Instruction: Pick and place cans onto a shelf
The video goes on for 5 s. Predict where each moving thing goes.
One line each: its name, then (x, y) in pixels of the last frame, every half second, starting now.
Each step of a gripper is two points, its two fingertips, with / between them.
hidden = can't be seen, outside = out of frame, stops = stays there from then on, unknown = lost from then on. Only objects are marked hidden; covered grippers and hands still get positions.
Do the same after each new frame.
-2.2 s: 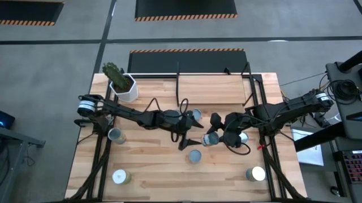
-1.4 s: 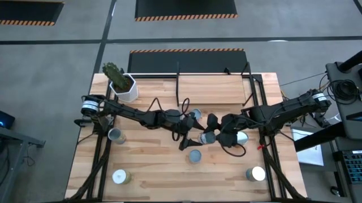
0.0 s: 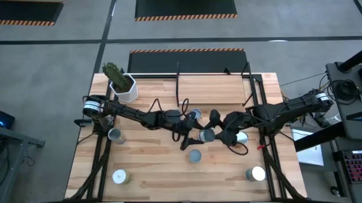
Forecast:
small can with orange and blue label: (206, 135) (201, 126) (196, 117) (191, 113) (188, 110) (188, 109) (189, 108) (189, 108) (192, 106) (199, 98) (193, 94)
robot's left gripper: (206, 131)/(203, 143) (205, 129)/(203, 142) (193, 110)/(196, 122) (186, 104)/(192, 115) (184, 104)/(190, 115) (183, 103)/(190, 114) (183, 102)/(190, 114) (184, 103)/(192, 115) (182, 103)/(190, 117) (170, 99)/(178, 114) (164, 97)/(173, 112)
robot's right gripper: (211, 137)/(204, 129) (214, 132)/(208, 122) (216, 122)/(215, 109) (207, 124)/(207, 112) (199, 123)/(201, 106) (192, 115)/(196, 98) (189, 114)/(192, 98) (188, 113)/(190, 101) (190, 112)/(192, 99) (200, 102)/(201, 90) (193, 95)/(193, 86)

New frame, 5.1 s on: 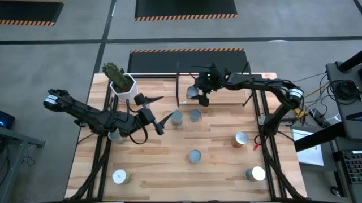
robot's right gripper: (191, 97)/(192, 88) (188, 98)/(189, 89) (189, 99)/(190, 89) (191, 96)/(191, 86) (195, 106)/(195, 103) (193, 100)/(193, 100) (194, 98)/(194, 97) (194, 105)/(194, 105) (188, 121)/(188, 121) (180, 121)/(180, 119) (174, 121)/(177, 110)

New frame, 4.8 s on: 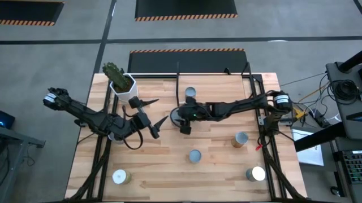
tall can with teal label: (176, 118) (176, 118) (174, 120) (170, 121) (167, 123) (163, 124) (167, 122) (171, 121) (177, 129) (176, 127) (175, 124)
robot's left gripper: (159, 100)/(168, 115) (159, 100)/(168, 115) (159, 100)/(168, 114) (159, 101)/(167, 116) (164, 117)/(168, 130) (159, 121)/(164, 133) (157, 118)/(162, 128) (162, 113)/(168, 123) (178, 122)/(181, 137) (176, 118)/(179, 133) (176, 116)/(179, 130)
robot's right gripper: (175, 119)/(177, 112) (175, 123)/(178, 110) (176, 124)/(179, 112) (177, 125)/(179, 113) (189, 134)/(189, 119) (193, 134)/(192, 119) (194, 134)/(193, 120) (194, 134)/(193, 119) (192, 136)/(190, 120) (189, 136)/(188, 118) (181, 132)/(182, 113)

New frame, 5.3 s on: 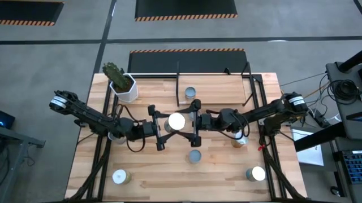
tall can with teal label: (175, 123) (175, 123) (175, 122) (176, 122) (187, 114) (205, 102) (213, 93) (209, 92) stops
robot's left gripper: (176, 116)/(179, 130) (176, 116)/(179, 131) (175, 115)/(179, 130) (176, 115)/(179, 131) (172, 112)/(176, 130) (167, 108)/(171, 127) stops
robot's right gripper: (175, 130)/(176, 112) (172, 128)/(172, 114) (172, 128)/(172, 113) (172, 128)/(173, 113) (181, 124)/(181, 109) (201, 102)/(205, 91) (208, 93)/(213, 85) (203, 91)/(209, 84) (201, 91)/(208, 85) (201, 92)/(208, 85) (205, 90)/(212, 83)

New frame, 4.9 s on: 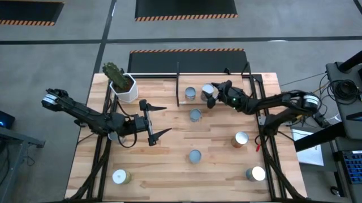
robot's right gripper: (203, 90)/(211, 83) (207, 98)/(213, 90) (208, 103)/(214, 95) (205, 91)/(205, 91) (207, 93)/(207, 93) (209, 93)/(209, 93) (211, 90)/(211, 90) (208, 89)/(208, 89) (209, 91)/(209, 91) (218, 103)/(218, 103) (219, 93)/(219, 93)

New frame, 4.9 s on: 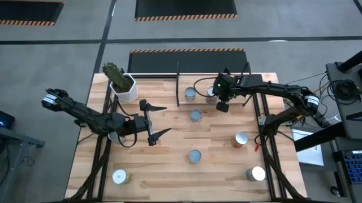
robot's right gripper: (219, 96)/(219, 96) (217, 90)/(217, 90) (214, 84)/(214, 84) (206, 89)/(206, 89) (208, 92)/(208, 92) (205, 91)/(205, 91) (217, 96)/(217, 96) (215, 90)/(215, 90) (212, 84)/(212, 84) (202, 91)/(202, 91) (203, 92)/(203, 92)

